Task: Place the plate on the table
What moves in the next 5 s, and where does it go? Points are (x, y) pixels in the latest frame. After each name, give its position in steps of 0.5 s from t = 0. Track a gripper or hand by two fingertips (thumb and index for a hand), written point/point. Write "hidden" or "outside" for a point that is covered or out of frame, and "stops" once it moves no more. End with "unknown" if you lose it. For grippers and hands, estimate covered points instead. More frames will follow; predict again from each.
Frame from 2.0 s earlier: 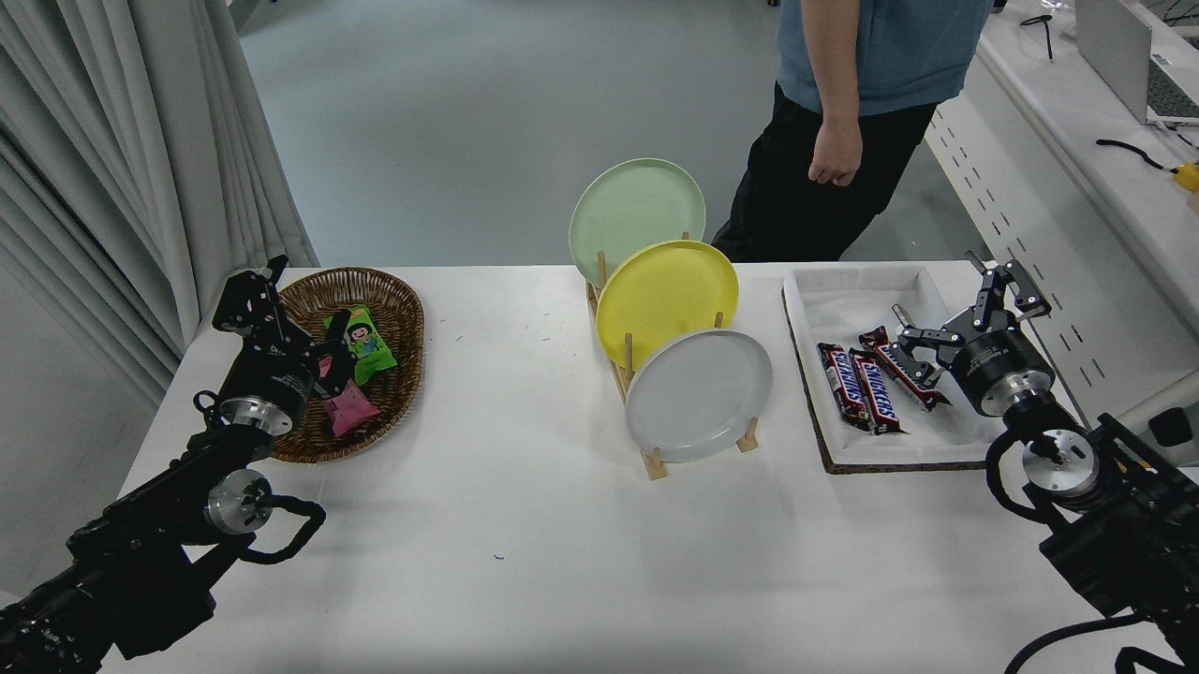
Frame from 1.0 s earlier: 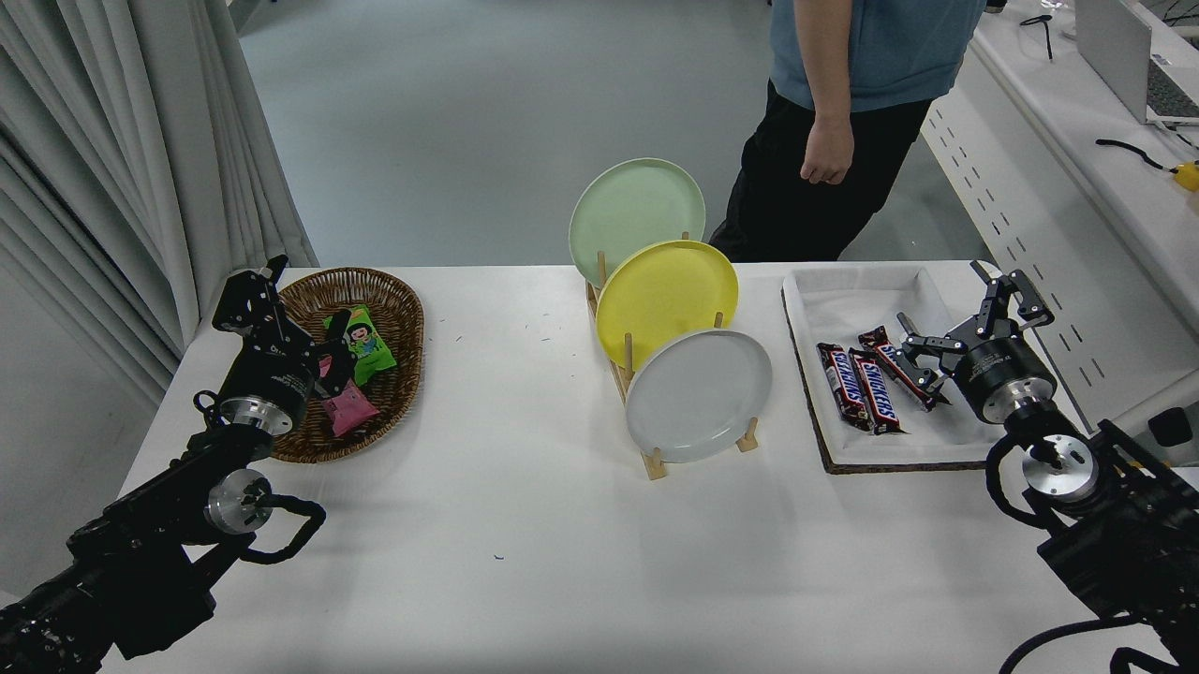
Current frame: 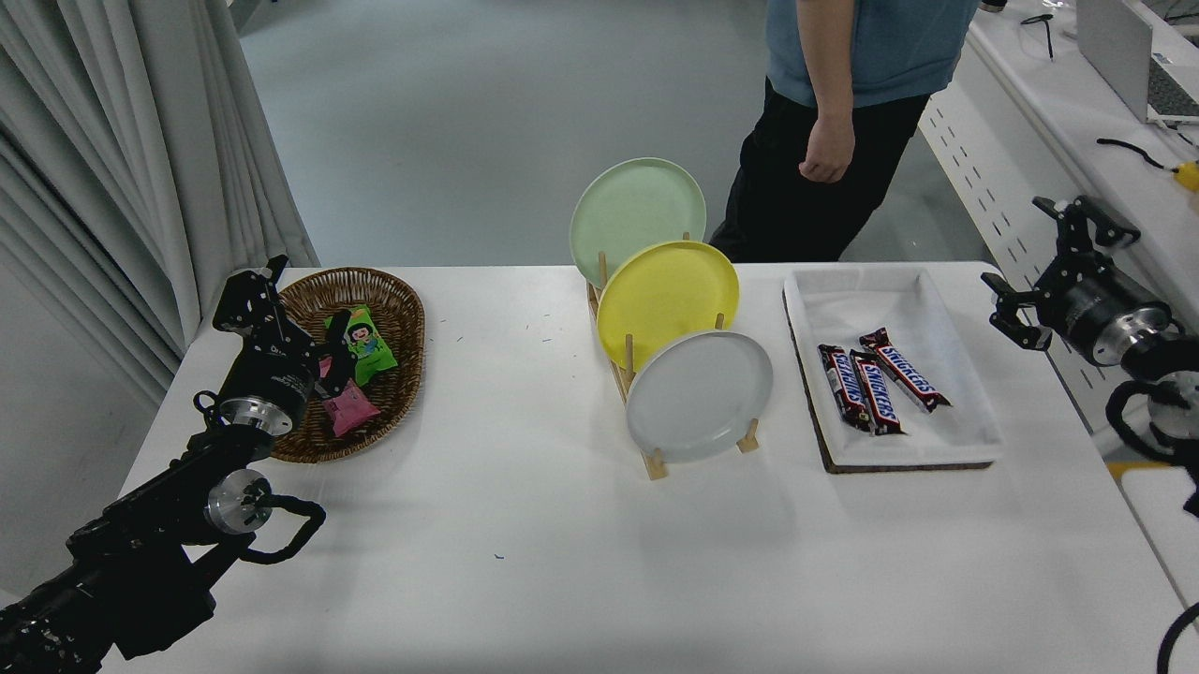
human hand on the left: (800, 170)/(811, 180) (800, 170)/(811, 180) (804, 170)/(814, 180) (807, 163)/(813, 175) (810, 171)/(821, 181) (819, 172)/(829, 182) (825, 171)/(835, 181) (829, 172)/(838, 183) (922, 138)/(931, 154) (1000, 80)/(1034, 81) outside
human hand on the right: outside outside outside outside outside (1049, 34)/(1079, 36) outside (1015, 92)/(1066, 82) (1029, 89)/(1075, 73) (1101, 78)/(1135, 82) outside
robot's right gripper: (1051, 202)/(997, 269) (998, 158)/(980, 235) (955, 174)/(947, 252) (923, 235)/(922, 313) (848, 252)/(851, 330) (773, 250)/(774, 329) (722, 269)/(724, 347) (710, 278)/(706, 356) (713, 258)/(706, 336) (717, 250)/(709, 328) (720, 250)/(712, 327)

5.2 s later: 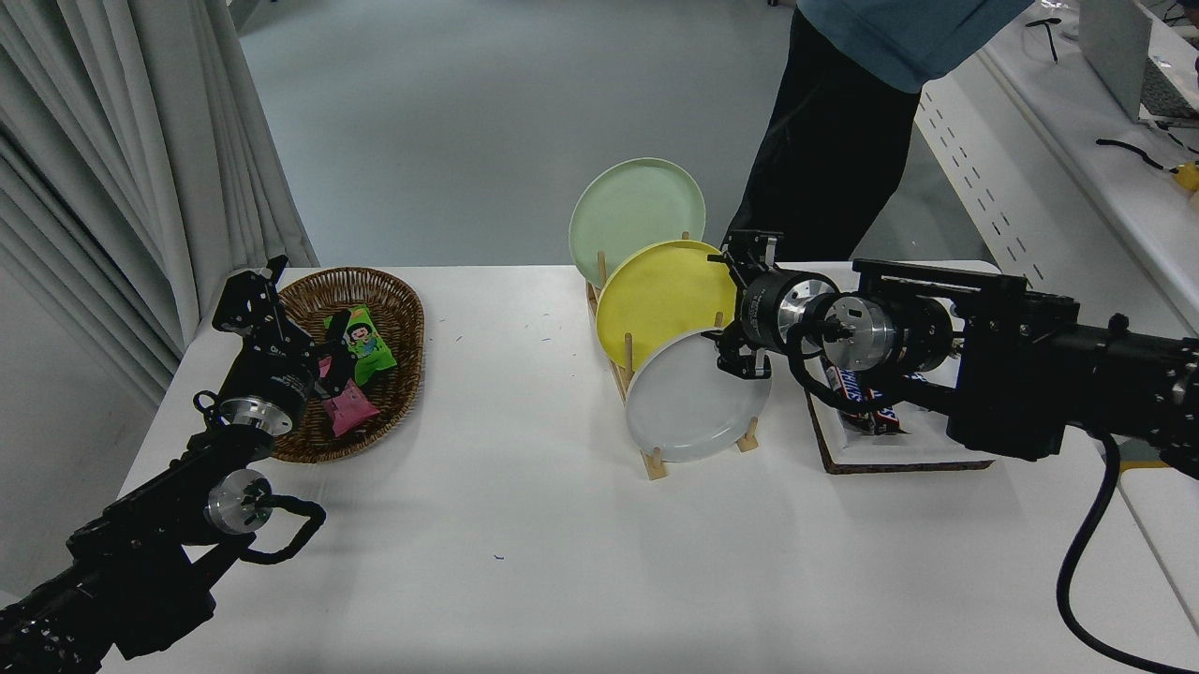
grey plate: (699, 395) (699, 395) (699, 395) (699, 395) (698, 395) (697, 395) (694, 394) (698, 388) (706, 369) (690, 304) (638, 320)
robot's right gripper: (722, 254)/(714, 321) (724, 274)/(719, 328) (736, 296)/(733, 338) (734, 304)/(732, 331) (725, 309)/(724, 325) (720, 322)/(720, 335) (716, 321)/(715, 326) (723, 313)/(723, 313) (734, 287)/(734, 287) (729, 206)/(729, 206) (698, 182)/(698, 182)

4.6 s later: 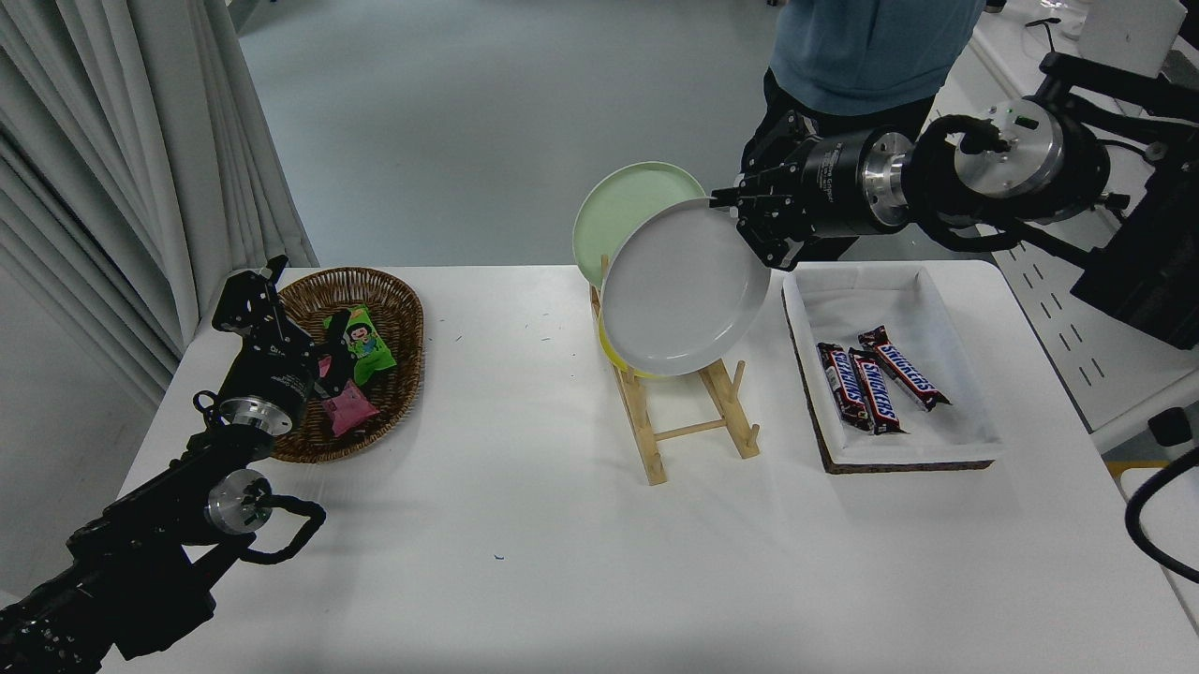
grey plate: (686, 286) (624, 330) (567, 382) (537, 457) (558, 533) (613, 595) (617, 580) (597, 562) (597, 560) (602, 559) (609, 557)
human hand on the left: outside outside (756, 29)/(746, 50) (764, 107)/(772, 120) (806, 164)/(820, 178) (794, 165)/(809, 182) outside (837, 66)/(836, 84) outside outside outside
robot's right gripper: (724, 195)/(724, 195) (679, 195)/(679, 195) (631, 302)/(631, 302) (589, 371)/(589, 371) (614, 461)/(614, 461) (668, 540)/(668, 540) (678, 505)/(678, 505) (653, 492)/(653, 492) (655, 495)/(655, 495) (662, 493)/(662, 493) (668, 494)/(668, 494)

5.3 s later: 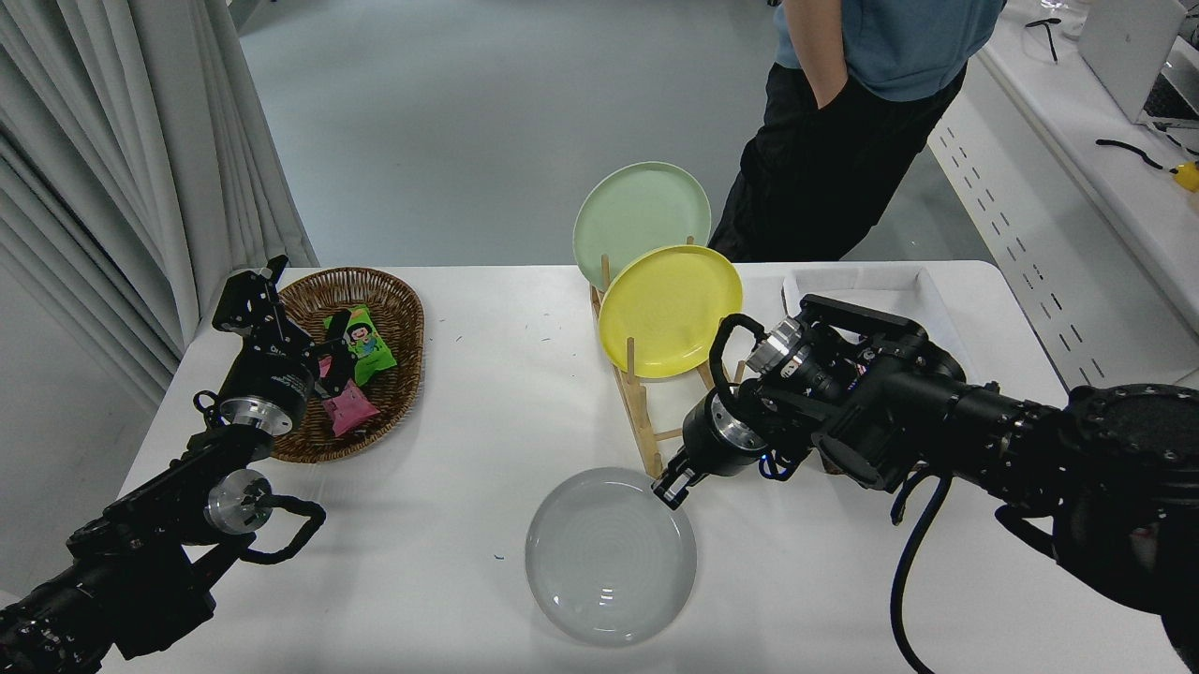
robot's right gripper: (672, 491)/(669, 495) (696, 467)/(655, 517) (621, 468)/(594, 535) (609, 337)/(588, 412) (722, 156)/(678, 228) (868, 91)/(801, 156) (973, 146)/(895, 198) (1008, 216)/(928, 260) (1009, 265)/(930, 304) (1044, 289)/(960, 318) (1023, 268)/(941, 298)

